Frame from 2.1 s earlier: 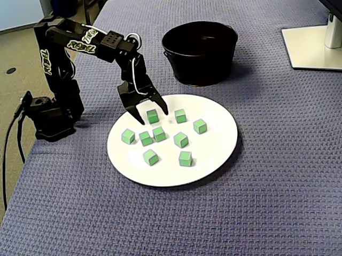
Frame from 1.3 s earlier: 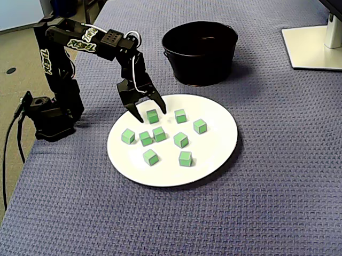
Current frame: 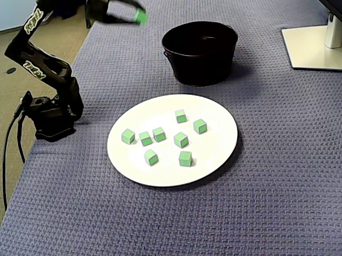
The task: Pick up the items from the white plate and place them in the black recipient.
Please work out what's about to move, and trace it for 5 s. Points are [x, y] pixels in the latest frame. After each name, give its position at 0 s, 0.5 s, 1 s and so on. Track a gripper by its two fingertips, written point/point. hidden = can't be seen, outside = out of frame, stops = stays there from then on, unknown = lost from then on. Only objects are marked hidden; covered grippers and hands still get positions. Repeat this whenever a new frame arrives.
green cube: [128, 137] [128, 137] [128, 137] [128, 137] [128, 137] [128, 137] [128, 137] [128, 137] [128, 138] [141, 76] [177, 17]
gripper: [141, 28]/[142, 27] [183, 12]/[184, 11] [182, 47]/[187, 39] [155, 18]/[161, 5] [105, 95]/[122, 85] [109, 127]/[125, 117] [117, 139]/[133, 128] [121, 144]/[136, 133] [122, 145]/[124, 144] [135, 90]/[137, 89] [183, 17]/[184, 16]

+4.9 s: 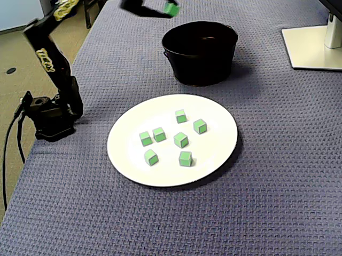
green cube: [172, 9] [198, 50] hidden hidden hidden hidden hidden hidden hidden hidden hidden
green cube: [181, 116] [181, 116] [181, 116] [181, 116] [181, 116] [181, 116] [178, 102] hidden [204, 47] hidden hidden
gripper: [171, 17]/[172, 16] [198, 56]/[199, 55] [188, 41]/[199, 29] [156, 86]/[176, 79] [164, 119]/[185, 116] [171, 122]/[183, 120] [174, 108]/[176, 108] outside [204, 51]/[205, 50] [174, 34]/[179, 23] [133, 87]/[137, 80]

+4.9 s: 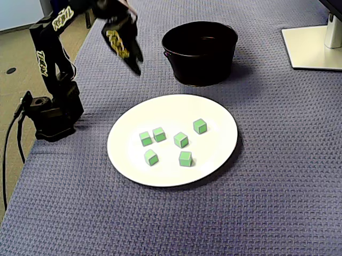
green cube: [146, 139] [146, 139] [146, 139] [146, 140] [146, 142] [145, 102] [177, 13] [200, 53] [211, 55] [216, 56] [216, 56]
gripper: [137, 75]/[141, 68] [120, 120]/[124, 111] [136, 143]/[140, 131] [143, 151]/[146, 142] [145, 151]/[146, 150] [141, 114]/[142, 113] [180, 18]/[181, 17] [195, 39]/[197, 32] [162, 47]/[175, 31] [136, 125]/[153, 120] [148, 134]/[163, 131]

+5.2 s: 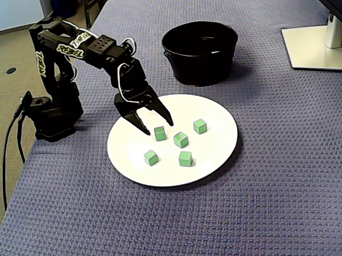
green cube: [160, 133] [159, 125] [157, 116] [171, 71] [191, 17] hidden hidden hidden hidden hidden hidden
gripper: [151, 136]/[164, 133] [155, 141]/[164, 139] [156, 139]/[157, 139] [163, 23]/[164, 21] [197, 46]/[198, 45] [172, 33]/[177, 20] [115, 118]/[134, 108] [132, 158]/[149, 151] [145, 164]/[157, 158] [145, 160]/[146, 159] outside

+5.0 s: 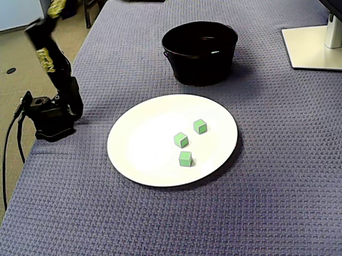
green cube: [181, 140] [181, 140] [181, 140] [181, 140] [181, 139] [179, 137] [177, 136] [180, 120] [190, 85] [199, 56] hidden
gripper: outside [200, 49]/[204, 42] [169, 23]/[183, 6] [134, 114]/[146, 115] [160, 134]/[170, 139] [171, 140]/[182, 146] [175, 139]/[178, 141] [178, 102]/[179, 102] [190, 8]/[191, 7] [197, 26]/[199, 16] [183, 69]/[196, 57]

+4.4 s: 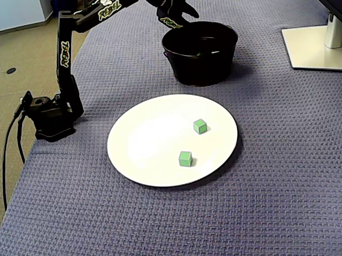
green cube: [200, 126] [200, 126] [200, 126] [200, 126] [200, 126] [199, 78] hidden [207, 46] [212, 52] stops
gripper: [200, 29]/[201, 23] [189, 48]/[201, 34] [182, 120]/[198, 114] [192, 132]/[206, 126] [197, 132]/[201, 130] [198, 81]/[200, 80] [204, 2]/[204, 0] [200, 43]/[204, 31] [162, 89]/[177, 78] [154, 142]/[169, 144] [168, 157]/[183, 159]

